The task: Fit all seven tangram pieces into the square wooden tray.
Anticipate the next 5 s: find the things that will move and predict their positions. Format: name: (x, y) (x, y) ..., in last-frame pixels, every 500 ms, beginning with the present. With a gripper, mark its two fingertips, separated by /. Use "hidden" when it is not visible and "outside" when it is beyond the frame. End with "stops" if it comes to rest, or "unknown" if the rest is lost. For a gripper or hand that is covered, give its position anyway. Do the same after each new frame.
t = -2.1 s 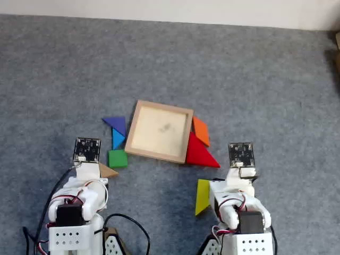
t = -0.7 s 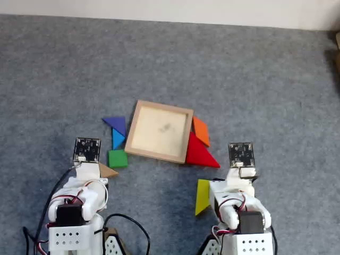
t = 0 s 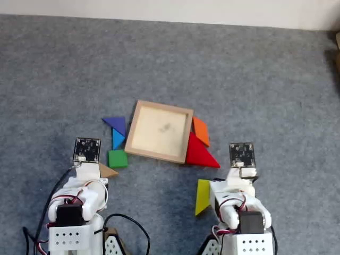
right gripper: (232, 175)/(236, 175) (234, 175)/(239, 176) (227, 175)/(233, 177) (212, 177)/(223, 181) (208, 177)/(223, 184) (208, 176)/(227, 187) (208, 175)/(230, 188) (209, 174)/(234, 182) (206, 177)/(232, 183) (201, 185)/(227, 193) (205, 186)/(229, 193)

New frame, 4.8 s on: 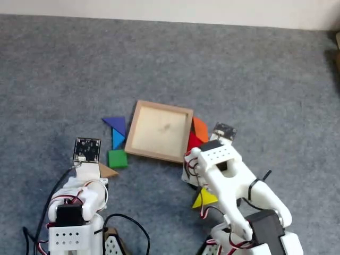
yellow large triangle: (212, 193) (218, 191) (235, 166) (238, 163) (245, 158) (238, 149) (192, 118) (162, 105) (160, 116) (161, 119) (161, 119)
red large triangle: (199, 154) (199, 154) (205, 150) (205, 150) (204, 149) (204, 149) (204, 149) (204, 149) hidden hidden (204, 149)
right gripper: (201, 188)/(227, 196) (210, 185)/(233, 190) (226, 165)/(245, 167) (229, 161)/(248, 163) (236, 156)/(255, 159) (230, 149)/(248, 151) (186, 125)/(200, 117) (160, 117)/(169, 101) (160, 126)/(167, 105) (167, 127)/(180, 104) (187, 131)/(210, 119)

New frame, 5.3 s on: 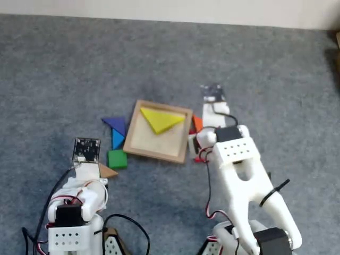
red large triangle: (204, 149) (204, 149) hidden (204, 149) (204, 149) (205, 150) (209, 157) (211, 160) (211, 160) (210, 157) (209, 154)
right gripper: (204, 137)/(231, 134) (200, 158)/(223, 148) (193, 157)/(215, 145) (191, 151)/(213, 141) (192, 151)/(214, 140) (197, 154)/(217, 142) (199, 154)/(219, 142) (199, 159)/(219, 145) (200, 167)/(218, 150) (203, 168)/(219, 150) (206, 169)/(220, 150)

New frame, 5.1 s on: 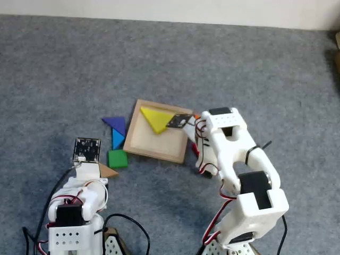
right gripper: (207, 169)/(220, 150) (210, 162)/(224, 146) (210, 161)/(223, 146) (208, 164)/(225, 148) (202, 158)/(223, 146) (198, 154)/(220, 144) (194, 156)/(217, 147) (193, 158)/(214, 148) (192, 158)/(211, 149) stops

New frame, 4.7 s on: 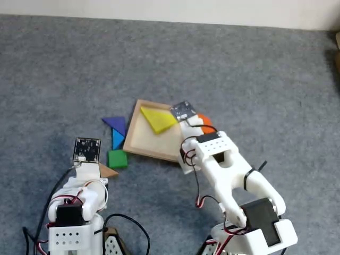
right gripper: (192, 157)/(208, 149) (194, 156)/(210, 148) (195, 155)/(211, 148) (202, 149)/(218, 143) (192, 144)/(209, 139) (165, 130)/(181, 128) (162, 130)/(178, 130) (162, 133)/(178, 128) (163, 132)/(179, 125) (165, 127)/(183, 120) (180, 119)/(200, 113)

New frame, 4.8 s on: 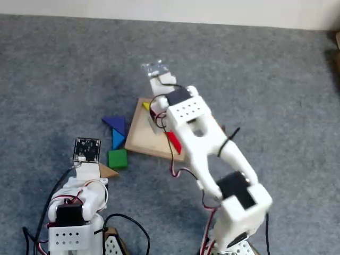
orange parallelogram: (211, 124) (212, 126) (214, 128) (217, 128) (218, 123) (184, 130) (169, 141) (151, 126) (152, 126) stops
right gripper: (163, 123)/(182, 115) (207, 114)/(227, 112) (208, 121)/(226, 119) (210, 126)/(227, 123) (212, 122)/(225, 119) (180, 133)/(192, 127) (164, 142)/(176, 136) (148, 126)/(160, 123) (148, 123)/(161, 119) (149, 128)/(162, 122) (148, 127)/(162, 120)

